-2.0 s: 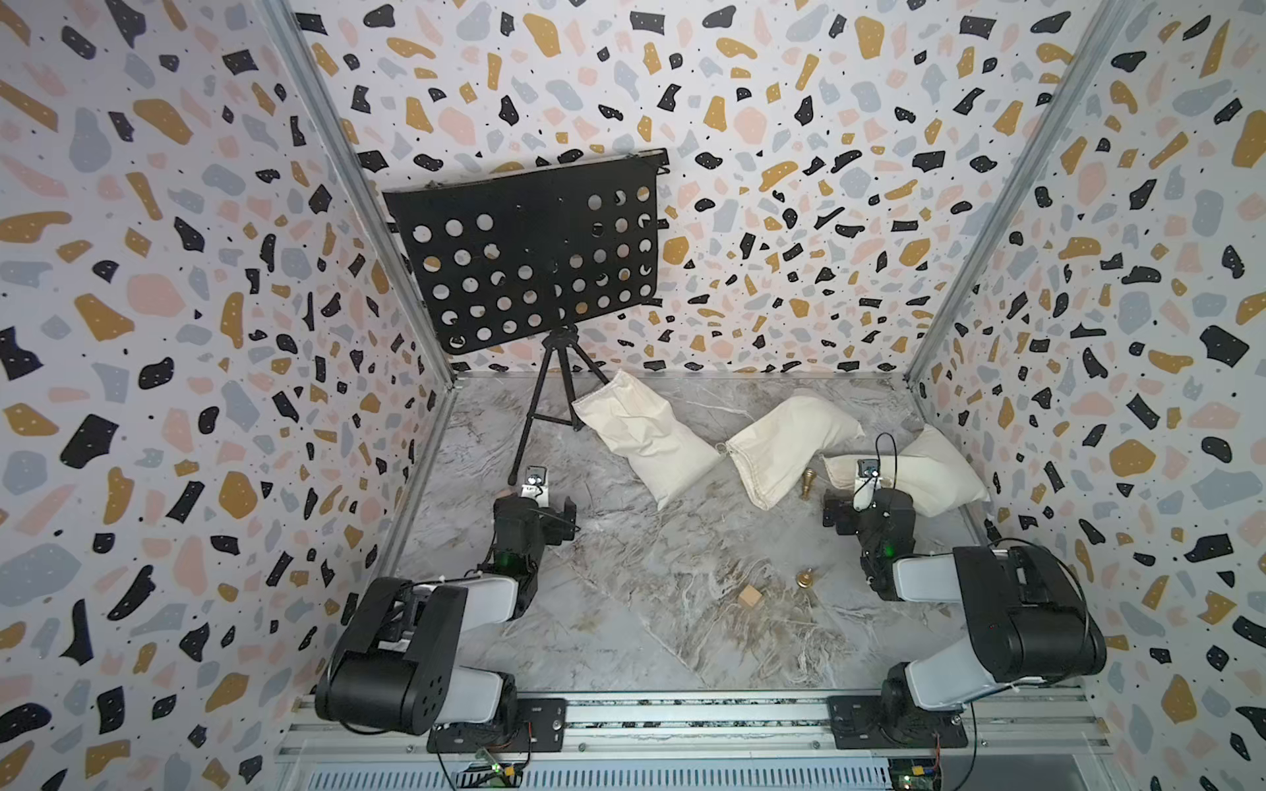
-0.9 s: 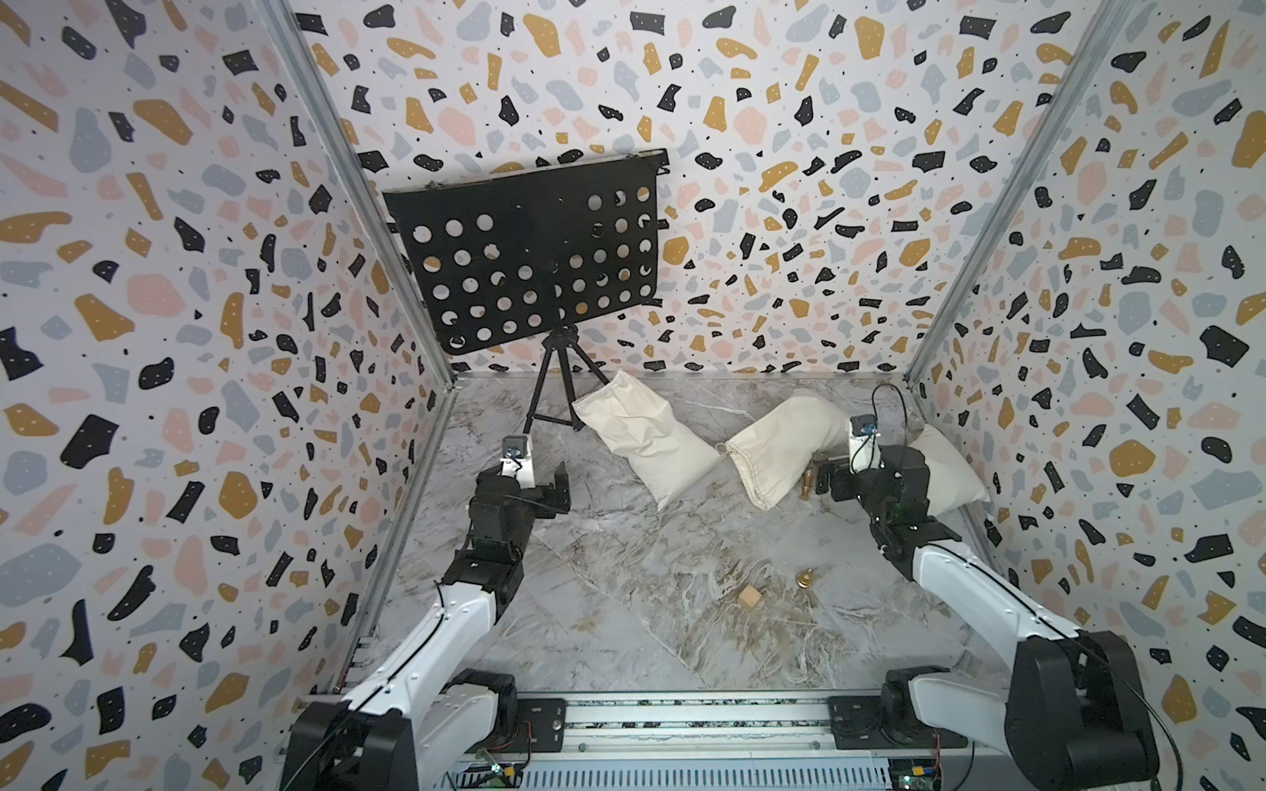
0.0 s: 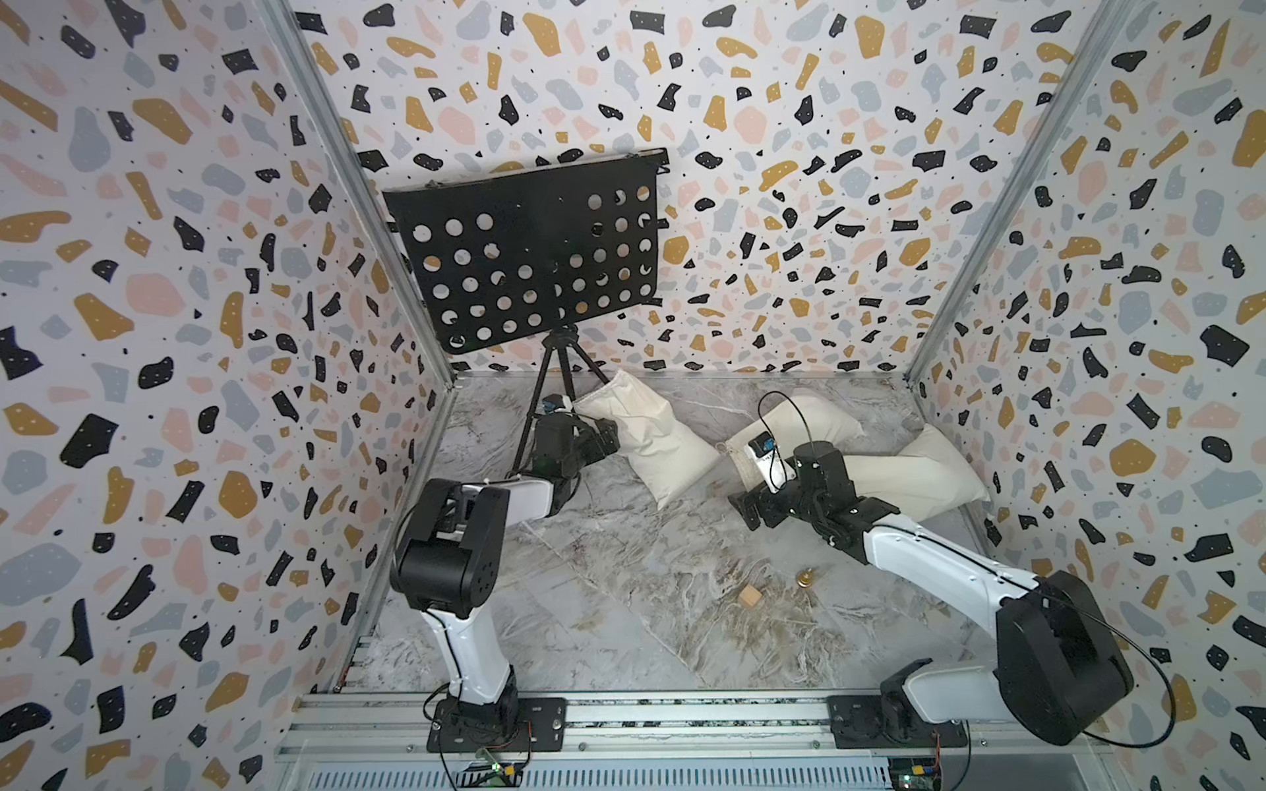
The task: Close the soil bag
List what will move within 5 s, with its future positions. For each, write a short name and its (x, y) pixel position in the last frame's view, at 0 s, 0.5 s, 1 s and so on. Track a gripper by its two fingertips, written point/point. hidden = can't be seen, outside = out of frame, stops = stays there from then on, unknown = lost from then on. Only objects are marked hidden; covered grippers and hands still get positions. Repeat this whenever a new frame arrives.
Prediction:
cream drawstring soil bag: (649, 437) (653, 437) (652, 457) (661, 508) (668, 519) (669, 519) (670, 522) (667, 517) (643, 478) (632, 467) (631, 474)
robot's left gripper: (581, 441)/(618, 426) (625, 424)/(626, 424) (646, 401)/(647, 402) (647, 503)/(648, 504) (662, 510)/(662, 511) (663, 513)/(663, 514) (664, 517)/(664, 518) (665, 518)/(666, 519) (644, 470)/(645, 471) (614, 483)/(639, 496) (592, 500)/(631, 503)
robot's right gripper: (730, 499)/(766, 472) (731, 499)/(767, 471) (747, 496)/(787, 468) (749, 501)/(784, 474) (735, 482)/(767, 446) (700, 489)/(718, 456) (688, 489)/(692, 458) (679, 490)/(679, 460) (675, 446)/(675, 445) (673, 484)/(674, 484) (667, 516)/(667, 515)

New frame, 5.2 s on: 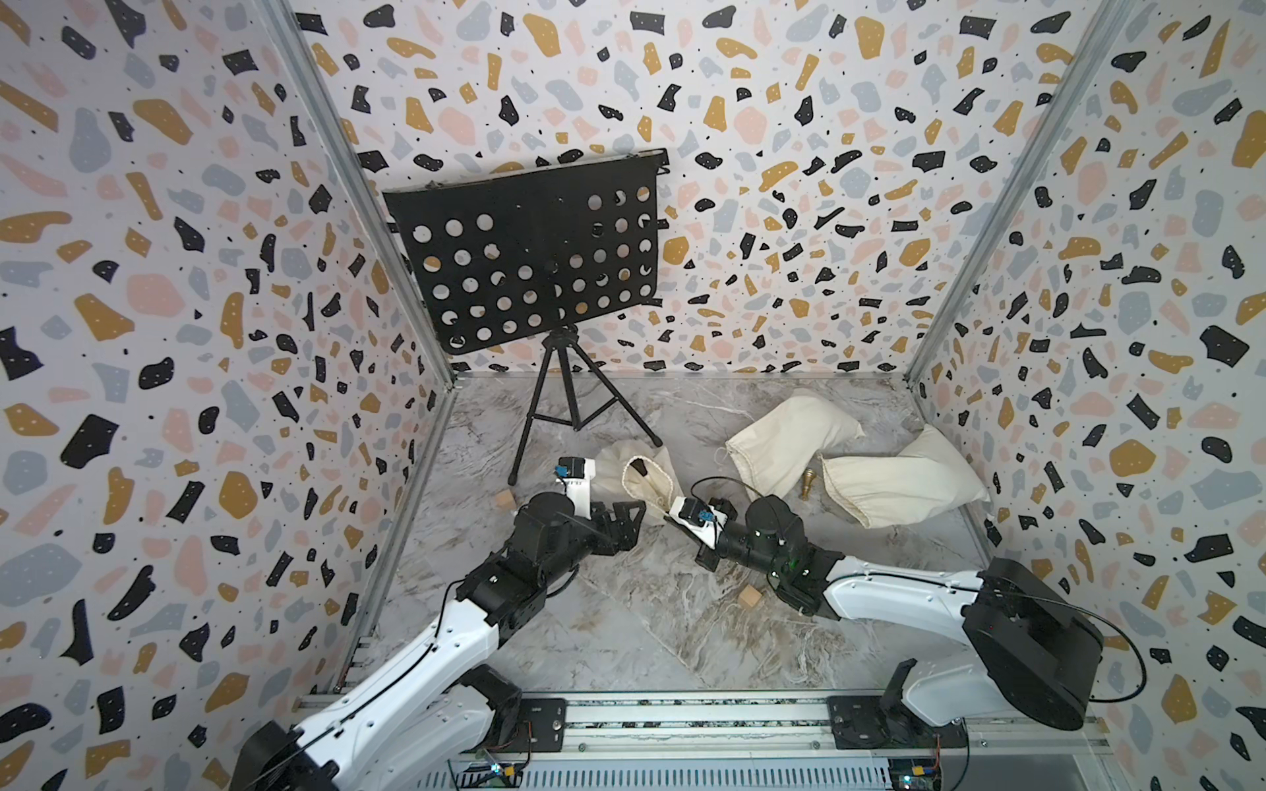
robot's left gripper: (602, 504)/(642, 505) (631, 486)/(632, 486) (634, 487)/(636, 487) (637, 488)/(638, 488) (638, 489)/(639, 489) (638, 492)/(639, 493) (612, 494)/(614, 494) (601, 444)/(643, 462) (659, 430)/(689, 461) (669, 423)/(690, 448) (678, 420)/(679, 421)
robot's right gripper: (666, 517)/(666, 517) (669, 537)/(674, 523) (665, 532)/(669, 516) (652, 540)/(656, 520) (650, 540)/(654, 519) (652, 532)/(653, 531) (687, 507)/(687, 506) (673, 429)/(673, 428) (667, 425)/(667, 424) (671, 422)/(672, 422) (691, 428)/(702, 415)

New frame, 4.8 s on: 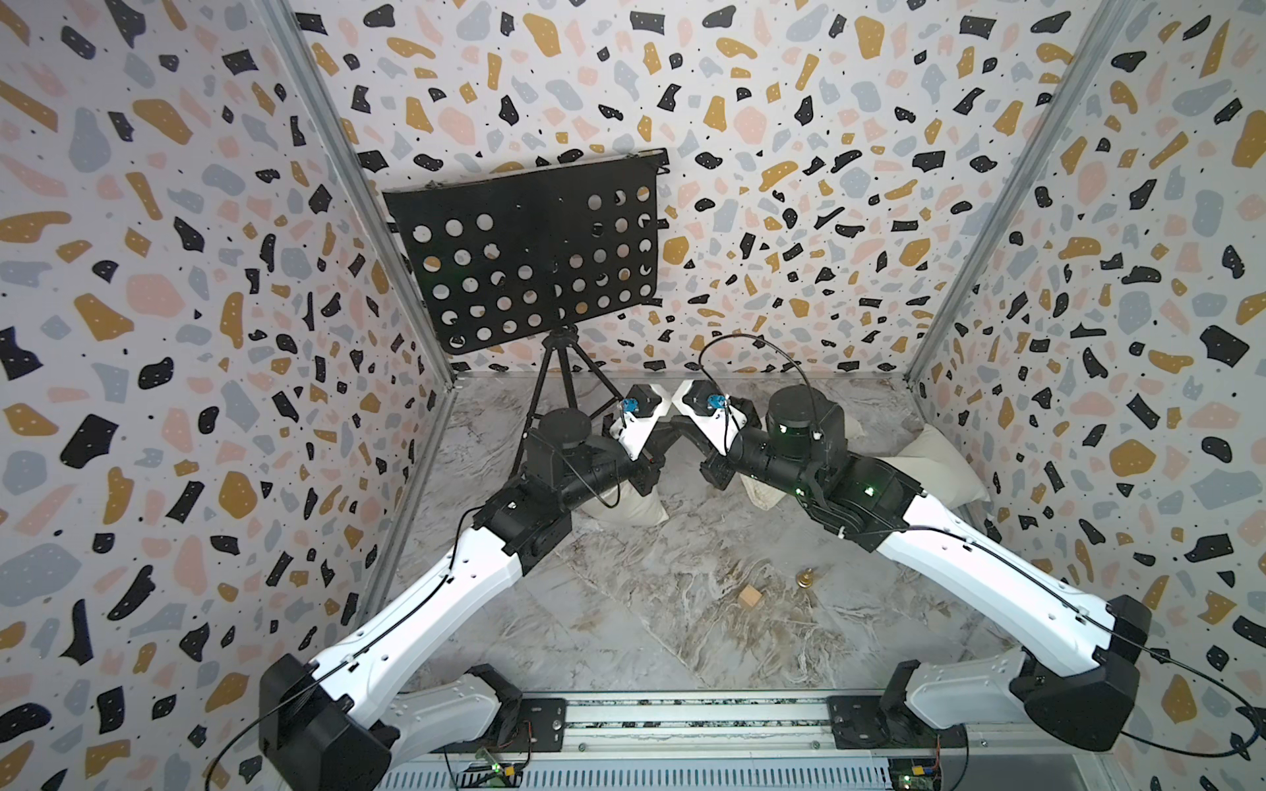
robot's left gripper: (683, 428)/(684, 429) (673, 411)/(674, 411) (676, 407)/(678, 407) (676, 405)/(677, 406) (673, 404)/(674, 404) (674, 404)/(675, 405) (668, 362)/(670, 363) (650, 388)/(651, 389) (654, 347)/(655, 348) (653, 344)/(655, 345) (638, 346)/(639, 346)
robot's right gripper: (673, 422)/(673, 422) (682, 444)/(702, 422) (651, 437)/(666, 420) (649, 436)/(667, 416) (664, 444)/(688, 416) (643, 427)/(646, 424) (652, 434)/(659, 428) (672, 441)/(682, 433) (649, 444)/(671, 416) (637, 426)/(655, 408) (652, 406)/(653, 406)

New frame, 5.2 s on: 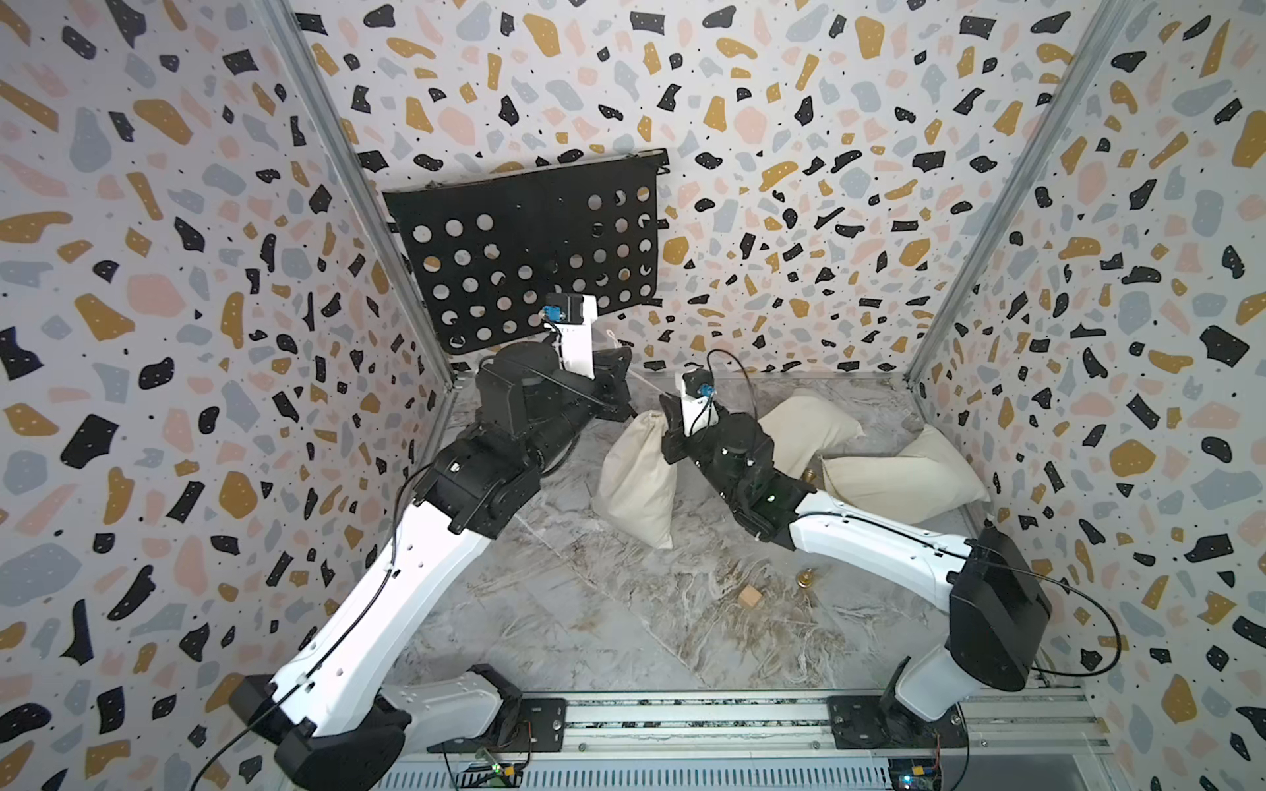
cream drawstring soil bag: (637, 481) (694, 459) (694, 467) (696, 471) (700, 476) (697, 478) (696, 479) (695, 479) (691, 479) (678, 485) (673, 488)
robot's left gripper: (624, 349)/(625, 349) (603, 360)/(604, 360) (599, 369)/(601, 370) (592, 378)/(594, 379) (602, 417)/(603, 418) (600, 423)/(601, 423) (603, 427)/(604, 428) (572, 454)/(573, 455) (563, 438)/(564, 438) (546, 426)/(547, 426) (617, 452)/(624, 454)
robot's right gripper: (667, 396)/(668, 396) (652, 393)/(654, 391) (666, 409)/(673, 404) (669, 416)/(674, 412) (683, 464)/(695, 449) (661, 483)/(669, 446) (631, 479)/(631, 478) (634, 472)/(634, 472) (637, 453)/(639, 446) (676, 471)/(677, 469) (667, 489)/(690, 466)

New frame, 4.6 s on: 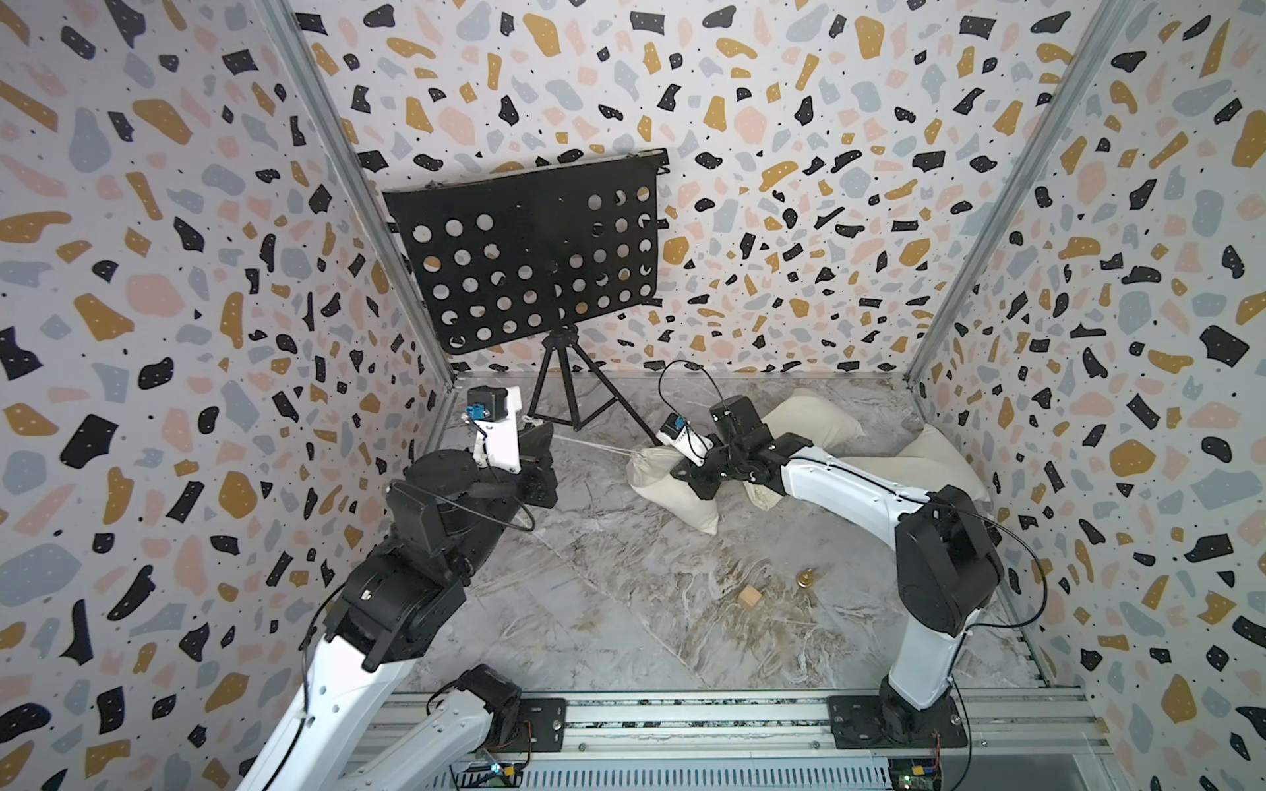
cream drawstring soil bag: (675, 486) (672, 488) (682, 488) (632, 496) (619, 498) stops
cream drawstring soil bag: (787, 445) (787, 445) (787, 445) (787, 445) (790, 442) (758, 454) (724, 469) (722, 473) stops
brass chess piece: hidden hidden hidden hidden hidden hidden (782, 567) (788, 578) (794, 589) stops
robot's left gripper: (547, 425)/(548, 425) (632, 465)/(647, 470) (662, 458)/(707, 478) (504, 525)/(556, 519) (501, 483)/(557, 469) (564, 446)/(617, 452) (626, 435)/(673, 451) (678, 438)/(711, 454) (677, 441)/(678, 441) (687, 419)/(688, 419) (689, 421)/(690, 421)
robot's right gripper: (673, 473)/(674, 472) (695, 483)/(728, 457) (758, 475)/(803, 458) (742, 490)/(780, 463) (758, 482)/(768, 472) (769, 412)/(770, 411) (739, 433)/(740, 432) (732, 442)/(732, 442) (733, 444)/(737, 440) (705, 454)/(725, 422) (683, 438)/(692, 424)

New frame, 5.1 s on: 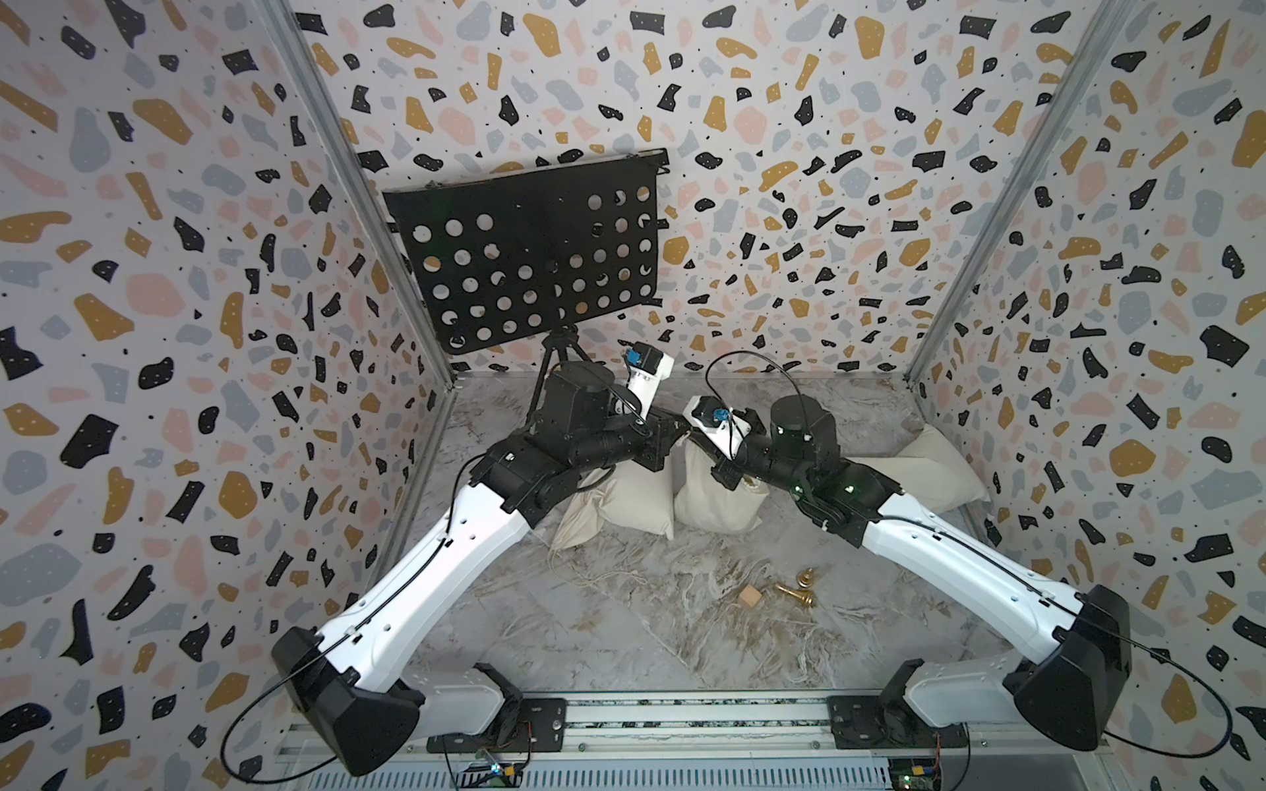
cream drawstring soil bag: (718, 479) (718, 473) (717, 480) (716, 486) (720, 480) (739, 466) (740, 462) (732, 466) (725, 477) (722, 488) (722, 490)
robot's left gripper: (689, 422)/(690, 423) (634, 406)/(635, 407) (632, 379)/(633, 379) (631, 374)/(632, 374) (612, 405)/(613, 405) (528, 343)/(529, 342) (546, 358)/(547, 357) (632, 427)/(655, 433) (682, 434)/(702, 451) (713, 439)/(726, 456) (709, 433)/(717, 444)
robot's right gripper: (687, 432)/(690, 426) (724, 420)/(728, 416) (719, 451)/(736, 431) (677, 431)/(695, 408) (725, 419)/(726, 418) (775, 378)/(780, 374) (787, 406)/(788, 405) (725, 417)/(725, 416) (716, 426)/(716, 425) stops

